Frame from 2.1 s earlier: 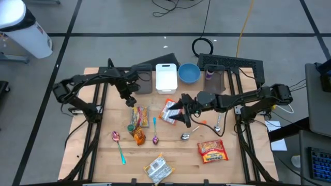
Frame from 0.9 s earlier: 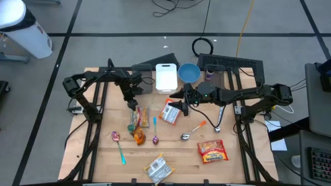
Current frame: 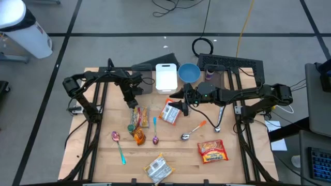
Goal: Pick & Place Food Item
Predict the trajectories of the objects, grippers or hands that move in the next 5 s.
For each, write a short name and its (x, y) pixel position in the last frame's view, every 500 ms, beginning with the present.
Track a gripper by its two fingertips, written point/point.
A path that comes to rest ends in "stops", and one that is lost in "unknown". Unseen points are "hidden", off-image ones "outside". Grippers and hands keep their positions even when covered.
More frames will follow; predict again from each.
colorful snack bag with blue edge: (140, 117) (140, 117) (138, 109) (140, 101) (145, 96) (150, 92) (154, 95) (158, 98) (160, 98) stops
robot's left gripper: (133, 109)/(133, 110) (131, 110)/(131, 110) (131, 103)/(131, 104) (136, 97)/(136, 97) (142, 90)/(142, 90) (147, 88)/(147, 89) (150, 92)/(150, 92) (155, 94)/(155, 94) (157, 94)/(157, 94) stops
robot's right gripper: (169, 104)/(170, 97) (169, 104)/(170, 97) (169, 104)/(170, 97) (169, 104)/(170, 97) (169, 104)/(170, 97) (168, 102)/(168, 95) (169, 95)/(169, 89) (170, 91)/(169, 84) (170, 91)/(169, 85) (170, 91)/(169, 86) (170, 91)/(169, 89)

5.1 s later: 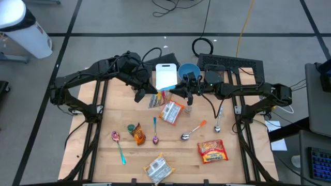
robot's left gripper: (158, 93)/(158, 93) (158, 92)/(158, 92) (159, 84)/(159, 88) (160, 82)/(160, 87) (161, 85)/(161, 90) (166, 92)/(165, 96) (164, 94)/(163, 97) (163, 93)/(163, 97) (163, 94)/(163, 96) stops

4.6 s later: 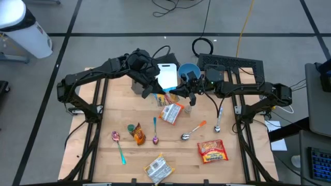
colorful snack bag with blue edge: (167, 97) (165, 97) (162, 97) (155, 90) (146, 77) (139, 65) (139, 66) (139, 66) (140, 66) stops
robot's left gripper: (165, 93)/(165, 93) (164, 95)/(164, 95) (163, 94)/(163, 95) (152, 86)/(152, 86) (143, 71)/(143, 72) (136, 61)/(136, 61) (136, 63)/(136, 63) (138, 62)/(138, 62) stops
robot's right gripper: (170, 91)/(170, 91) (170, 92)/(170, 91) (171, 91)/(169, 86) (171, 91)/(169, 86) (171, 92)/(169, 87) (170, 90)/(169, 86) (170, 88)/(170, 84) stops

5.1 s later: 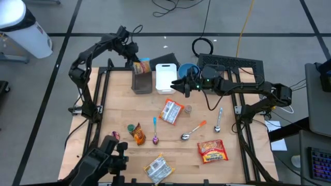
robot's left gripper: (140, 62)/(140, 62) (139, 61)/(139, 61) (140, 63)/(140, 63) (140, 62)/(140, 62) (142, 56)/(142, 56) (141, 61)/(141, 61) (141, 61)/(141, 61) (140, 60)/(141, 61) (140, 59)/(140, 60) (138, 57)/(139, 61) (136, 48)/(138, 52)

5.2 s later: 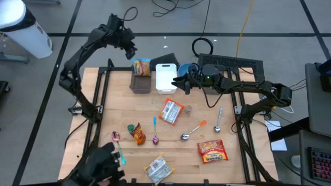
robot's left gripper: (135, 45)/(138, 49) (139, 47)/(142, 52) (145, 62)/(147, 65) (131, 72)/(132, 77) (124, 87)/(126, 92) (117, 105)/(118, 109) (106, 109)/(107, 113) (106, 111)/(107, 116) (114, 124)/(114, 128) (116, 132)/(117, 135) (113, 133)/(115, 136)
robot's right gripper: (172, 83)/(173, 80) (172, 83)/(173, 80) (172, 94)/(173, 91) (173, 109)/(173, 105) (178, 102)/(177, 99) (180, 88)/(180, 86) (181, 86)/(181, 85) (180, 91)/(181, 90) (180, 94)/(180, 92) (179, 100)/(178, 98) (179, 103)/(178, 101)

